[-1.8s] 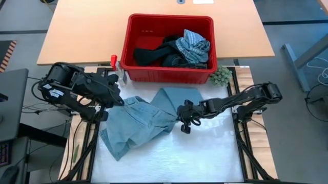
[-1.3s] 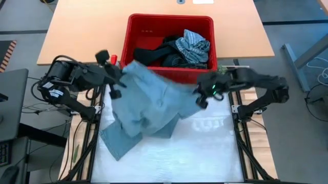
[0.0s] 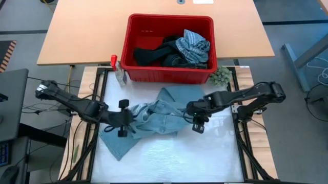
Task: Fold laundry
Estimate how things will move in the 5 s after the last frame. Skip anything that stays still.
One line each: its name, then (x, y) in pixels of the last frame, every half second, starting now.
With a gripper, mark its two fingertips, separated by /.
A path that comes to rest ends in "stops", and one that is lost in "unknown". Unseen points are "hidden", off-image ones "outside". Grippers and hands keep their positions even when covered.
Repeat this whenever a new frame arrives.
robot's left gripper: (137, 121)/(137, 121) (133, 122)/(133, 122) (133, 123)/(133, 123) (131, 122)/(131, 122) (131, 120)/(131, 125) (140, 110)/(140, 122) (145, 115)/(145, 124) (141, 116)/(141, 116) (137, 113)/(137, 113) (137, 113)/(137, 113) (134, 108)/(134, 108)
robot's right gripper: (193, 125)/(194, 120) (188, 127)/(188, 118) (186, 127)/(187, 118) (187, 127)/(187, 126) (191, 121)/(191, 120) (189, 117)/(190, 116) (189, 116)/(189, 116) (189, 121)/(190, 118) (184, 120)/(186, 110) (183, 126)/(184, 114) (181, 116)/(181, 115)

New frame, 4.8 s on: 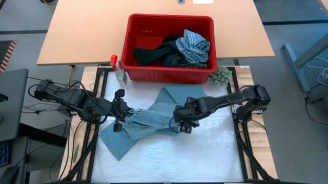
light blue jeans: (153, 118) (151, 102) (151, 104) (153, 116) (153, 121) stops
robot's left gripper: (136, 113)/(136, 113) (126, 81)/(126, 81) (123, 81)/(123, 81) (138, 131)/(138, 131) (154, 135)/(154, 135) (155, 134)/(155, 134) (146, 127)/(146, 127) (144, 126)/(144, 126) (143, 123)/(143, 123) (145, 123)/(145, 123) (150, 120)/(149, 120)
robot's right gripper: (182, 122)/(184, 113) (175, 85)/(175, 84) (181, 80)/(181, 80) (182, 131)/(181, 130) (177, 134)/(177, 133) (170, 121)/(169, 120) (152, 116)/(152, 116) (146, 123)/(145, 123) (145, 127)/(142, 127) (144, 125)/(138, 125) (143, 126)/(142, 126)

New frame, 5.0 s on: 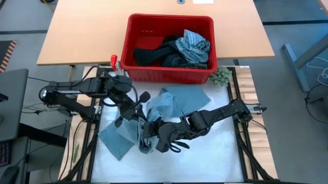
light blue jeans: (152, 119) (152, 117) (153, 113) (155, 110) (155, 109) (156, 108) (156, 108) (155, 107) (156, 107) (156, 106) (156, 110)
robot's left gripper: (150, 120)/(149, 120) (148, 90)/(146, 99) (142, 93)/(140, 101) (152, 93)/(154, 99) (163, 92)/(167, 98) (165, 89)/(166, 91) (154, 93)/(154, 93) (156, 107)/(159, 114) (161, 99)/(170, 106) (161, 90)/(168, 94) (163, 97)/(163, 97)
robot's right gripper: (143, 126)/(142, 126) (152, 117)/(151, 116) (170, 81)/(171, 80) (174, 75)/(175, 74) (175, 72)/(176, 71) (179, 77)/(180, 75) (184, 79)/(185, 77) (181, 77)/(181, 75) (182, 77)/(183, 75) (180, 79)/(181, 78) (186, 88)/(187, 86)

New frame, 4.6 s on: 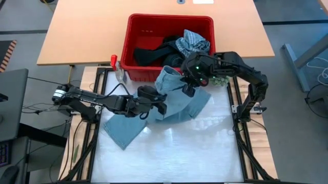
light blue jeans: (156, 105) (156, 111) (154, 116) (152, 118) (152, 118) (150, 117) (149, 116) (149, 116) (149, 115) (150, 114) (150, 112)
robot's left gripper: (164, 91)/(167, 94) (160, 102)/(160, 102) (137, 128)/(137, 128) (140, 128)/(140, 128) (135, 117)/(135, 117) (133, 107)/(133, 107) (134, 103)/(134, 103) (134, 101)/(134, 101) (134, 101)/(134, 101) (134, 99)/(134, 99) (134, 96)/(134, 96)
robot's right gripper: (180, 80)/(181, 78) (186, 93)/(187, 88) (181, 125)/(179, 116) (170, 137)/(169, 129) (165, 141)/(164, 133) (163, 136)/(163, 129) (160, 133)/(160, 126) (159, 129)/(161, 121) (160, 131)/(162, 120) (160, 127)/(163, 116) (163, 124)/(167, 115)

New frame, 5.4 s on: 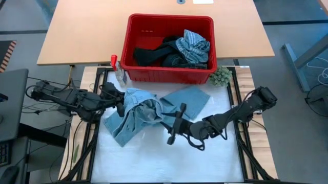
light blue jeans: (150, 112) (150, 113) (150, 118) (150, 117) (150, 117) (150, 117) (150, 117) (151, 118) (150, 115) (149, 114) (149, 112)
robot's left gripper: (134, 94)/(134, 94) (131, 100)/(133, 103) (116, 117)/(119, 121) (129, 144)/(129, 149) (132, 135)/(132, 142) (127, 120)/(126, 130) (135, 118)/(133, 129) (138, 127)/(138, 127) (131, 107)/(131, 107) (138, 96)/(138, 96) (138, 93)/(139, 95)
robot's right gripper: (158, 120)/(161, 113) (160, 113)/(160, 113) (164, 109)/(164, 109) (163, 100)/(163, 100) (163, 102)/(163, 101) (163, 103)/(163, 103) (163, 106)/(163, 105) (166, 113)/(166, 112) (160, 128)/(160, 128) (143, 134)/(143, 133) (145, 109)/(145, 108)

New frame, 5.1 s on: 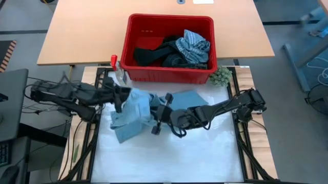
light blue jeans: (149, 111) (154, 116) (154, 116) (154, 116) (154, 116) (154, 117) (153, 117) (153, 114) (153, 113) (153, 118) (153, 122)
robot's left gripper: (133, 89)/(134, 92) (110, 106)/(114, 111) (112, 132)/(114, 137) (116, 130)/(119, 136) (116, 134)/(119, 140) (120, 137)/(120, 137) (132, 127)/(132, 127) (121, 111)/(121, 111) (135, 117)/(135, 117) (133, 127)/(133, 127) (117, 157)/(117, 157)
robot's right gripper: (146, 106)/(147, 105) (152, 100)/(153, 99) (155, 98)/(155, 97) (153, 100)/(153, 99) (153, 101)/(153, 100) (152, 106)/(153, 105) (144, 114)/(144, 114) (153, 73)/(153, 73) (144, 104)/(144, 103) (151, 112)/(151, 111) (177, 110)/(177, 109)

